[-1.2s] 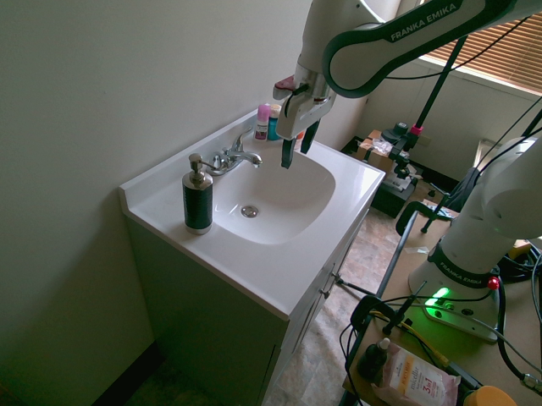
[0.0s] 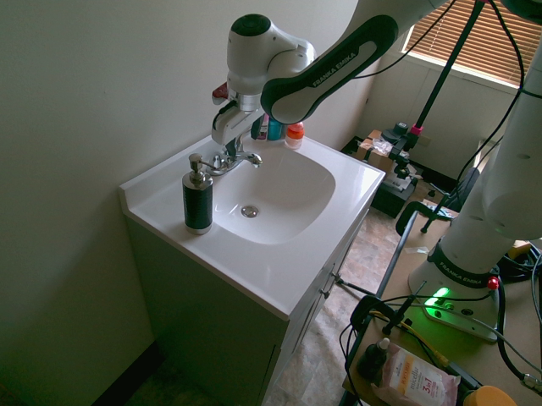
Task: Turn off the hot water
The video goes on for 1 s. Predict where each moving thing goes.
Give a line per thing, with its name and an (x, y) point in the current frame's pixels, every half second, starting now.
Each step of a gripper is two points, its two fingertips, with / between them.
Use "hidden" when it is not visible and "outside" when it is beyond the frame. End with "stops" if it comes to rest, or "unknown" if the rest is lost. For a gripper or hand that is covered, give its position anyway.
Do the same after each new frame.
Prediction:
robot gripper: (233, 156)/(254, 139) (218, 162)/(240, 144) (231, 166)/(252, 148)

